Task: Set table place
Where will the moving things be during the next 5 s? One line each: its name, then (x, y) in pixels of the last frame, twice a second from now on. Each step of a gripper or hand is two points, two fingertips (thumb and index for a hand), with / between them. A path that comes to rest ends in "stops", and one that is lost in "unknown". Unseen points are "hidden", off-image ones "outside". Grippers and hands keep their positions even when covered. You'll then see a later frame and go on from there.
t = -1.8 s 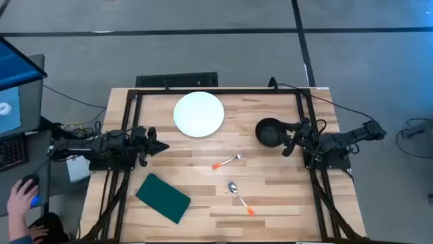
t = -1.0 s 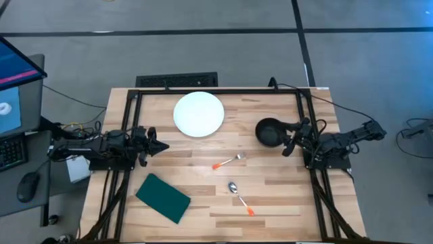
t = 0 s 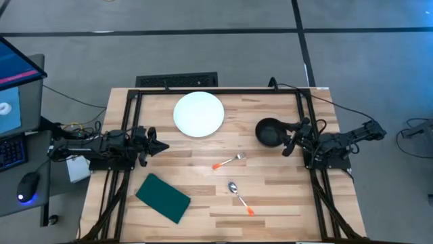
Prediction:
robot's left gripper: (169, 147)/(169, 147) (169, 147)/(169, 147) (169, 145)/(169, 145) (169, 142)/(169, 142) (169, 142)/(169, 142) (169, 140)/(169, 140) (169, 133)/(169, 139) (162, 114)/(165, 117) (169, 102)/(173, 105) (170, 97)/(174, 100) (177, 101)/(181, 104)

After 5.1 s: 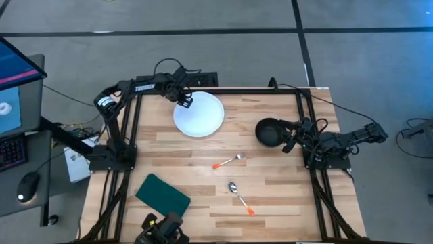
white plate: (199, 114) (201, 115) (203, 115) (206, 116) (211, 117) (216, 117) (220, 118) stops
robot's left gripper: (178, 101)/(182, 103) (177, 103)/(181, 105) (179, 104)/(179, 105) (188, 104)/(188, 104) (198, 101)/(198, 101) (202, 103)/(202, 103) (201, 103)/(203, 104) (201, 93)/(204, 96) (210, 88)/(212, 91) (189, 87)/(191, 91) (176, 105)/(178, 108)
robot's right gripper: (276, 125)/(280, 120) (276, 125)/(280, 120) (276, 125)/(280, 120) (276, 126)/(280, 120) (276, 126)/(280, 120) (276, 126)/(280, 120) (276, 126)/(280, 120) (276, 126)/(280, 119) (283, 119)/(287, 112) (287, 115)/(292, 110) (285, 124)/(291, 121)

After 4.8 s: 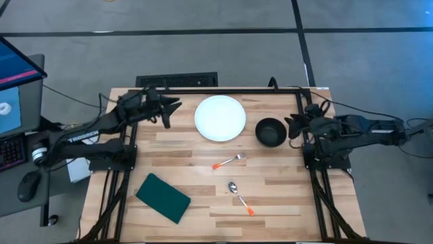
black bowl: (271, 132) (271, 132) (271, 132) (272, 132) (270, 131) (257, 121) (239, 107) (225, 108) (223, 110) stops
robot's left gripper: (179, 99)/(181, 103) (176, 109)/(178, 113) (177, 112)/(178, 115) (177, 113)/(178, 116) (177, 114)/(178, 117) (176, 114)/(178, 117) (175, 114)/(177, 117) stops
robot's right gripper: (284, 118)/(290, 115) (285, 126)/(293, 124) (284, 128)/(292, 126) (283, 130)/(290, 129) (281, 130)/(282, 130) (270, 114)/(270, 114) (244, 97)/(244, 97) (234, 103)/(235, 103) (230, 105)/(231, 105) stops

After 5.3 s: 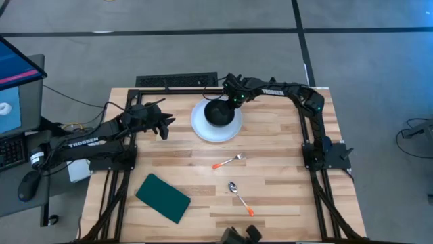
robot's right gripper: (229, 110)/(229, 110) (228, 107)/(228, 107) (226, 108)/(227, 108) (223, 108)/(224, 107) (220, 109)/(225, 104) (223, 104)/(229, 98) (238, 135)/(241, 126) (243, 149)/(247, 140) (244, 151)/(251, 145) (242, 149)/(249, 144) (241, 154)/(248, 149)

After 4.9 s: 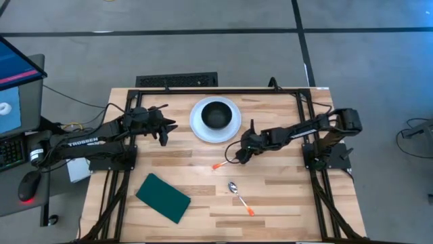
robot's right gripper: (241, 154)/(248, 149) (241, 154)/(246, 151) (242, 158)/(245, 156) (243, 158)/(245, 156) (243, 154)/(245, 152) (244, 155)/(247, 154) (245, 157)/(250, 155) (244, 161)/(251, 159) (246, 162)/(251, 160) (247, 160)/(250, 159) (248, 159)/(248, 159)

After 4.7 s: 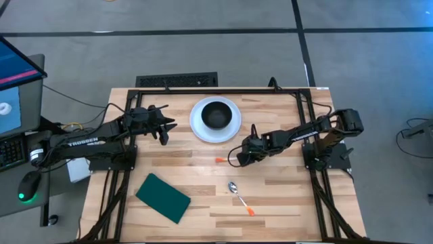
fork with orange handle: (232, 159) (237, 154) (242, 149) (254, 136) (256, 134) (256, 128) (256, 121) stops
human hand on the right: outside outside outside outside outside outside (269, 239)/(275, 232) (267, 232)/(273, 225) stops
robot's right gripper: (247, 160)/(249, 159) (248, 158)/(248, 158) (261, 152)/(261, 152) (270, 133)/(270, 133) (268, 118)/(267, 118) (269, 107)/(269, 107) (262, 105)/(262, 105) (262, 103)/(262, 103) (260, 102)/(260, 102) (257, 101)/(257, 101) (260, 104)/(260, 104)

